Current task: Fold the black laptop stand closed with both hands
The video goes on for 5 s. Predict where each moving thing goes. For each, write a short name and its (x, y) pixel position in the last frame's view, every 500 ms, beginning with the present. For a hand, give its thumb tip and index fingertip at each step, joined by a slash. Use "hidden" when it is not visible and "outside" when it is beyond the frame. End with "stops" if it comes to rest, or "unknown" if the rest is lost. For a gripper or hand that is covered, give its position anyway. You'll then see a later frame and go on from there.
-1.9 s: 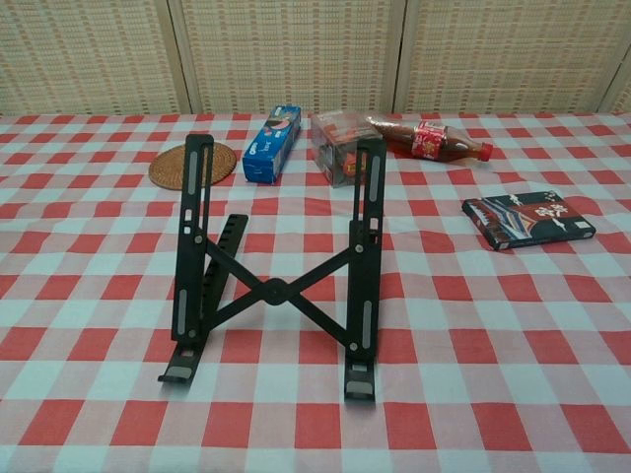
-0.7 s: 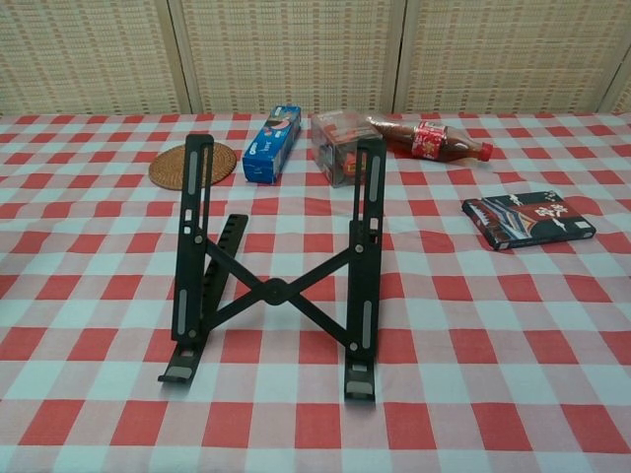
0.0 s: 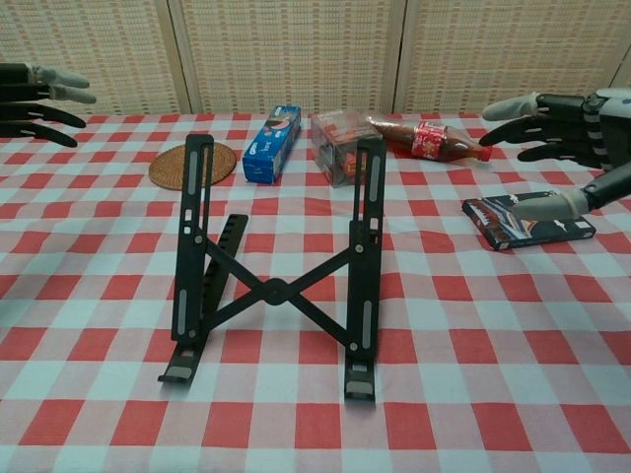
black laptop stand: (276, 272) (276, 272) (276, 272) (267, 274) (259, 281) (250, 298) (251, 296) (251, 299) stops
left robot hand: (0, 12)/(88, 84) (58, 38)/(133, 109) (98, 59)/(171, 130) (103, 45)/(184, 122) (50, 6)/(150, 98) (0, 0)/(77, 102) (0, 0)/(79, 103) (0, 0)/(85, 106) (0, 0)/(89, 109) (0, 0)/(95, 119) (0, 8)/(114, 120)
right robot hand: (513, 210)/(484, 114) (429, 228)/(413, 150) (372, 227)/(363, 163) (356, 229)/(337, 160) (366, 254)/(319, 157) (389, 324)/(308, 183) (371, 336)/(306, 208) (373, 348)/(317, 240) (374, 338)/(322, 254) (378, 316)/(321, 223) (395, 248)/(325, 153)

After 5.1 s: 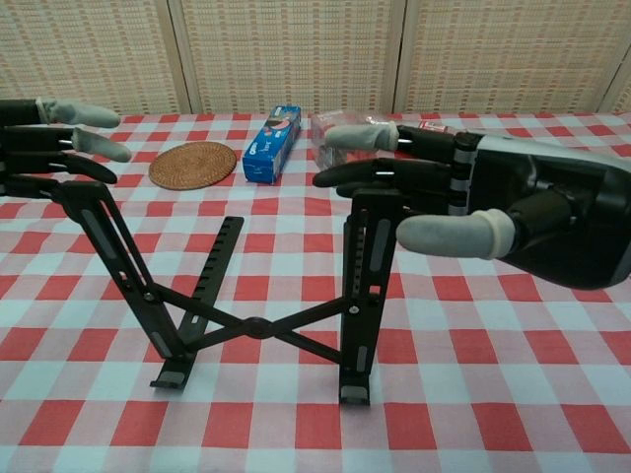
left robot hand: (0, 10)/(118, 120) (45, 84)/(171, 168) (112, 139)/(209, 213) (116, 163)/(209, 236) (100, 188)/(186, 220) (47, 261)/(125, 216) (7, 314)/(84, 265) (26, 362)/(85, 313) (100, 356)/(130, 307) (139, 356)/(161, 317) (151, 355)/(165, 325)
right robot hand: (398, 233)/(326, 137) (418, 215)/(344, 122) (433, 213)/(359, 122) (436, 213)/(363, 124) (441, 202)/(367, 113) (443, 184)/(367, 96) (448, 165)/(372, 80) (458, 154)/(382, 71) (465, 149)/(387, 67) (472, 145)/(394, 64) (480, 145)/(400, 65)

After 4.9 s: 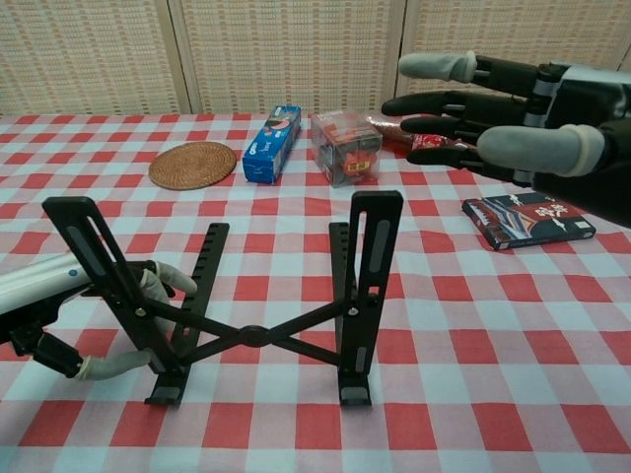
black laptop stand: (246, 307) (246, 307) (245, 308) (239, 307) (236, 305) (236, 305) (236, 305) (236, 305) (236, 305) (230, 303) (240, 305)
left robot hand: (150, 356)/(165, 324) (155, 351)/(169, 329) (149, 349)/(158, 325) (145, 348)/(153, 323) (144, 346)/(152, 321) (139, 344)/(157, 319) (138, 343)/(157, 318) (137, 342)/(156, 318) (136, 342)/(155, 318) (134, 342)/(153, 318) (123, 344)/(164, 295)
right robot hand: (479, 145)/(399, 65) (484, 145)/(404, 66) (485, 143)/(405, 64) (484, 148)/(405, 68) (479, 252)/(414, 141) (450, 321)/(412, 259) (376, 338)/(373, 303) (355, 346)/(359, 315) (351, 348)/(357, 321) (344, 341)/(362, 326) (370, 355)/(356, 309)

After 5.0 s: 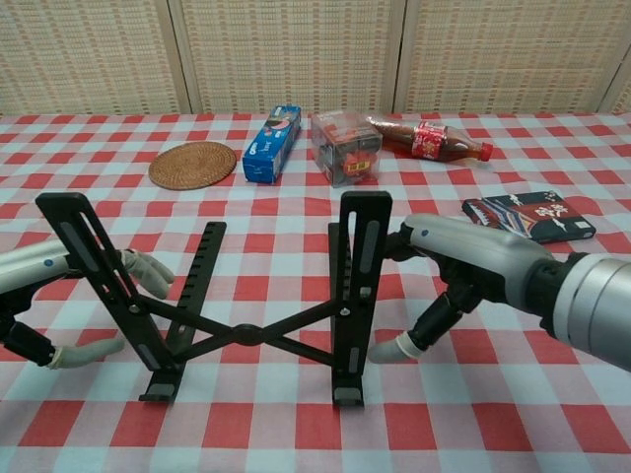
black laptop stand: (240, 305) (242, 301) (253, 302) (263, 305) stops
left robot hand: (123, 344)/(164, 295) (85, 317)/(136, 233) (49, 289)/(104, 193) (41, 266)/(97, 176) (90, 257)/(150, 177) (144, 260)/(204, 191) (163, 271)/(219, 206) (169, 279)/(223, 213) (173, 281)/(227, 214) (184, 285)/(238, 216) (198, 290)/(250, 218)
right robot hand: (370, 355)/(356, 309) (327, 313)/(319, 207) (330, 252)/(337, 128) (371, 211)/(365, 77) (398, 252)/(328, 106) (386, 310)/(279, 194) (373, 324)/(267, 230) (366, 332)/(260, 249) (358, 335)/(251, 256) (347, 332)/(239, 251) (325, 325)/(219, 237)

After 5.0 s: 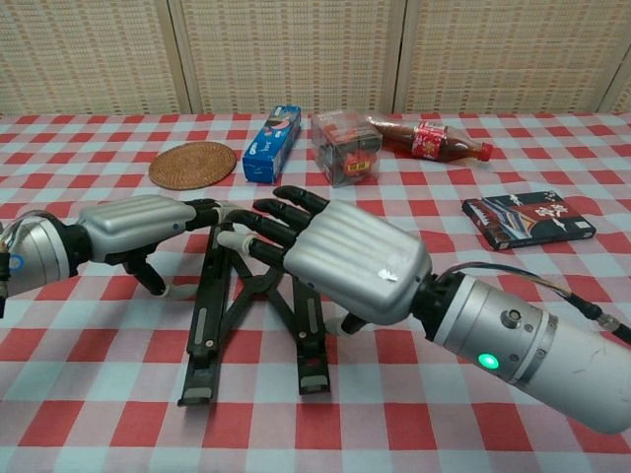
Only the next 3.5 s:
black laptop stand: (258, 305) (254, 307) (252, 317) (251, 319) (251, 319) (250, 318) (264, 315) (265, 311)
left robot hand: (198, 290)/(250, 218) (210, 291)/(259, 218) (154, 257)/(201, 182) (122, 247)/(167, 172) (103, 246)/(147, 169) (99, 246)/(142, 169) (103, 249)/(149, 172) (95, 236)/(138, 157)
right robot hand: (325, 325)/(219, 237) (304, 325)/(195, 234) (319, 342)/(182, 263) (333, 346)/(188, 312) (321, 350)/(182, 337) (304, 348)/(181, 343) (299, 345)/(222, 340) (337, 317)/(219, 276)

